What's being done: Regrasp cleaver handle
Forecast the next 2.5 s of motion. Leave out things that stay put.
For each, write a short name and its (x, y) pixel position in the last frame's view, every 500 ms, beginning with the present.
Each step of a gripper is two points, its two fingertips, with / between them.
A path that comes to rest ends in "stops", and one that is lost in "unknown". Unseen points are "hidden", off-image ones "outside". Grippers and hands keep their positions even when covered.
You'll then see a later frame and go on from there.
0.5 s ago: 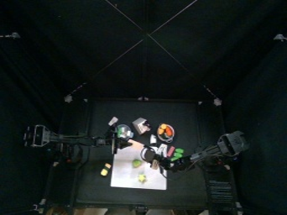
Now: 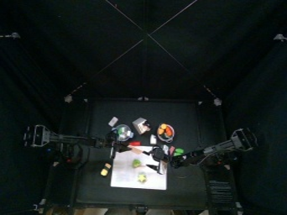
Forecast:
robot's left gripper: (131, 146)/(130, 150) (129, 148)/(128, 152) (129, 149)/(128, 153) stops

